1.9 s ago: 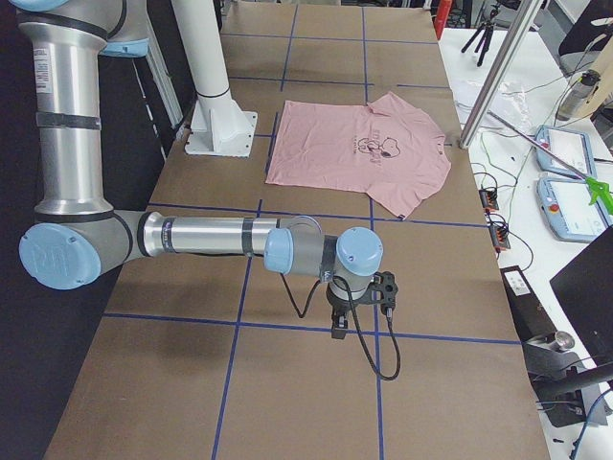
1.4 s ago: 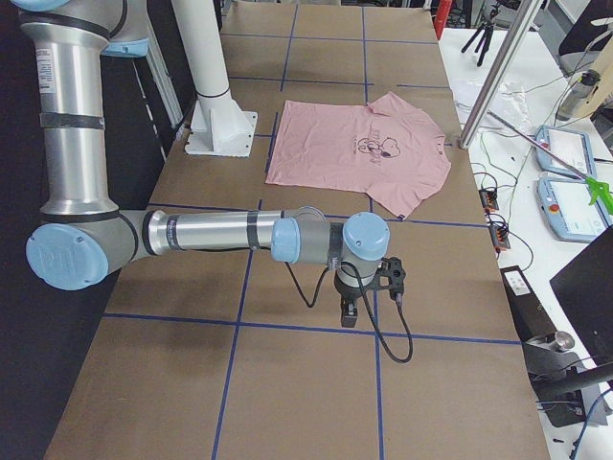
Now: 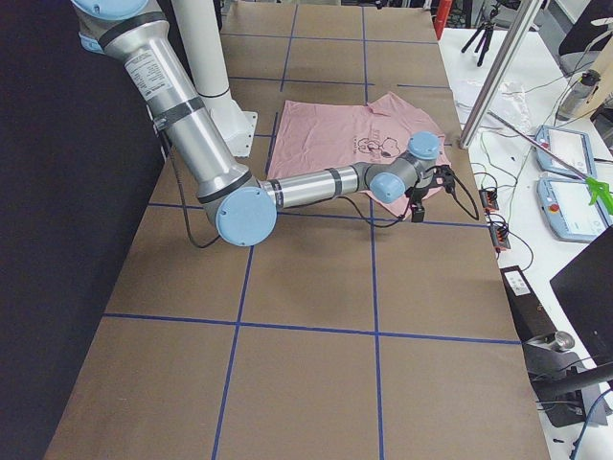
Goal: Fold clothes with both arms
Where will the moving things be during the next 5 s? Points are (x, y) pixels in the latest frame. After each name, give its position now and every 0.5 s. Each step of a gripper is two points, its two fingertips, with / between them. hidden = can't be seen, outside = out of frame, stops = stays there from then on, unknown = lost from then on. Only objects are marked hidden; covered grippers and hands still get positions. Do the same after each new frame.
robot's left gripper: (385, 3)/(379, 10) (384, 9)/(379, 16) (384, 9)/(378, 15) (383, 9)/(378, 15) (383, 8)/(378, 14) (383, 7)/(378, 13) (383, 6)/(377, 12) (383, 6)/(378, 12) (384, 5)/(379, 11) (385, 5)/(379, 11) (384, 18)/(382, 24)
robot's right gripper: (409, 198)/(414, 221) (399, 198)/(405, 218) (399, 204)/(404, 223) (400, 207)/(404, 225) (401, 214)/(403, 222) (405, 208)/(406, 208) (407, 175)/(407, 175) (407, 154)/(407, 154) (410, 150)/(411, 152) (403, 143)/(408, 155) (399, 133)/(402, 151)

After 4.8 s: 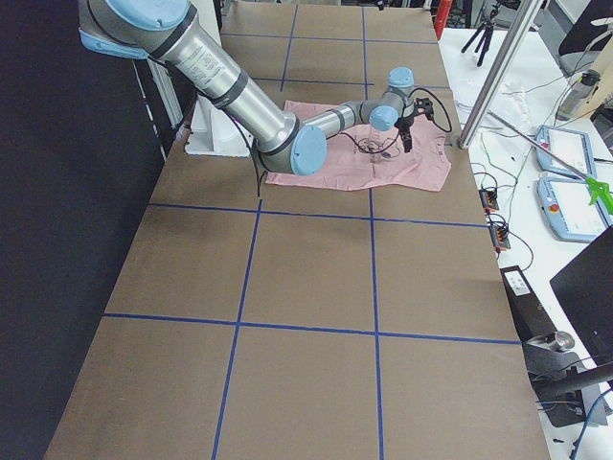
robot's left gripper: (385, 7)/(381, 12) (380, 43)/(380, 50) (387, 73)/(390, 81) (389, 86)/(392, 95) (389, 90)/(392, 98) (391, 94)/(391, 96) (394, 94)/(394, 95) (402, 112)/(402, 112) (401, 119)/(401, 120) (398, 116)/(402, 121) (373, 100)/(379, 107)
robot's right gripper: (401, 135)/(406, 152) (394, 135)/(395, 153) (380, 156)/(381, 176) (375, 166)/(377, 187) (375, 166)/(378, 187) (375, 165)/(378, 187) (375, 166)/(378, 187) (374, 169)/(377, 190) (374, 169)/(377, 190) (373, 170)/(375, 191) (355, 174)/(355, 195)

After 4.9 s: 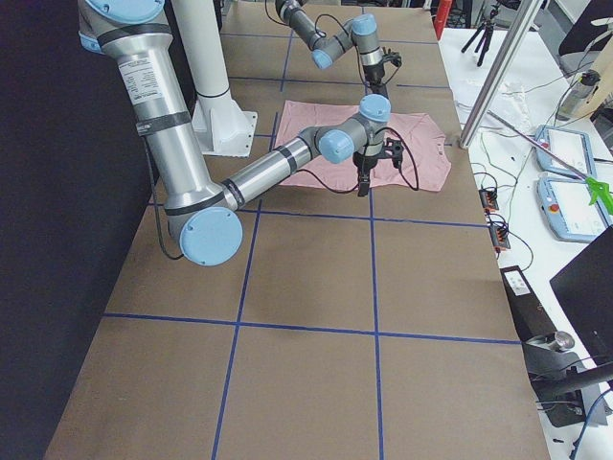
robot's left gripper: (378, 103)/(384, 110) (346, 84)/(349, 93) (336, 85)/(337, 94) (335, 86)/(336, 95) (335, 86)/(336, 95) (335, 86)/(336, 94) (335, 86)/(336, 94) (335, 86)/(336, 95) (321, 90)/(325, 98) (292, 94)/(298, 104) (289, 97)/(295, 107)
robot's right gripper: (360, 174)/(361, 195) (324, 169)/(320, 190) (288, 166)/(282, 185) (276, 170)/(271, 187) (274, 173)/(268, 189) (272, 175)/(267, 189) (271, 178)/(268, 187) (271, 182)/(271, 182) (274, 176)/(274, 177) stops

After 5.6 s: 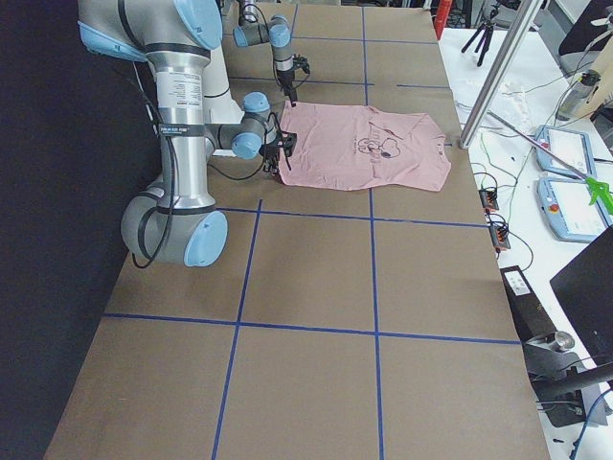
pink printed T-shirt: (360, 148) (360, 148) (360, 147) (360, 147) (356, 146) (331, 143) (313, 140) (317, 140) (329, 142) (341, 144) (348, 144)
robot's left gripper: (287, 97)/(293, 108) (285, 98)/(290, 108) (284, 101)/(289, 109) (286, 106)/(286, 106) (285, 105)/(285, 106) (276, 95)/(276, 95) (249, 73)/(249, 73) (256, 74)/(256, 74) (297, 77)/(297, 77) (339, 87)/(339, 88) (359, 92)/(359, 92)
robot's right gripper: (276, 174)/(276, 174) (276, 174)/(276, 175) (277, 175)/(276, 175) (277, 175)/(277, 175) (277, 172)/(277, 173) (259, 168)/(259, 168) (228, 155)/(228, 155) (249, 145)/(249, 146) (301, 142)/(301, 142) (352, 142)/(352, 142) (375, 162)/(375, 162)

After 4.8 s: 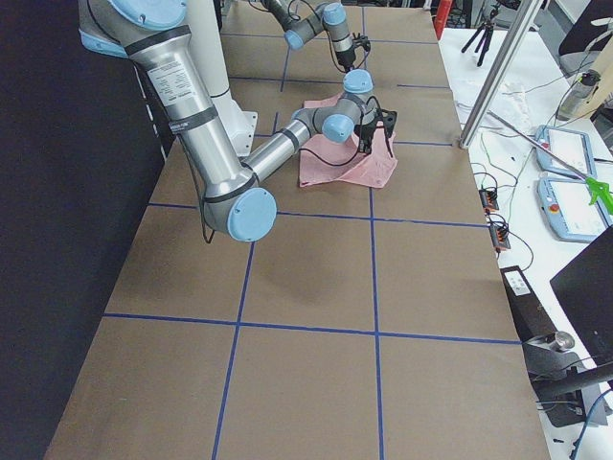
robot's left gripper: (354, 89)/(354, 90) (362, 94)/(362, 94) (365, 97)/(365, 97) (366, 98)/(366, 98) (366, 98)/(367, 101) (364, 91)/(370, 100) (360, 88)/(367, 96) stops
robot's right gripper: (367, 152)/(367, 152) (380, 170)/(379, 170) (383, 170)/(383, 171) (384, 169)/(384, 170) (382, 169)/(381, 173) (378, 159)/(373, 178) (352, 166)/(344, 186) (324, 173)/(316, 191) (311, 173)/(304, 189) (308, 180)/(303, 190) (305, 186)/(305, 187)

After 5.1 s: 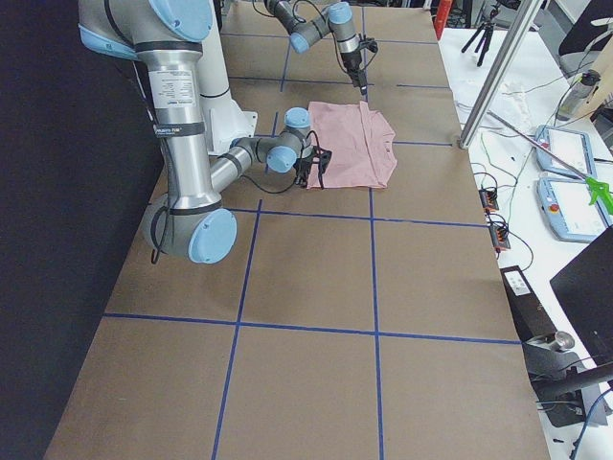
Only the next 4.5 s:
pink printed T-shirt: (349, 145) (329, 154) (308, 163) (305, 165) (305, 165) (305, 165) (305, 165) (307, 163) (311, 159) (315, 155)
robot's left gripper: (356, 88)/(364, 95) (356, 87)/(363, 94) (352, 88)/(359, 95) (330, 95)/(339, 103) (304, 107)/(315, 116) (293, 113)/(302, 122) (295, 114)/(304, 122) (301, 118)/(302, 119) (311, 112)/(311, 112) (343, 102)/(343, 102)
robot's right gripper: (304, 186)/(304, 187) (277, 192)/(277, 192) (237, 184)/(236, 187) (253, 163)/(246, 176) (281, 140)/(272, 160) (289, 136)/(280, 157) (291, 135)/(281, 156) (291, 136)/(282, 157) (292, 138)/(282, 158) (297, 141)/(287, 161)

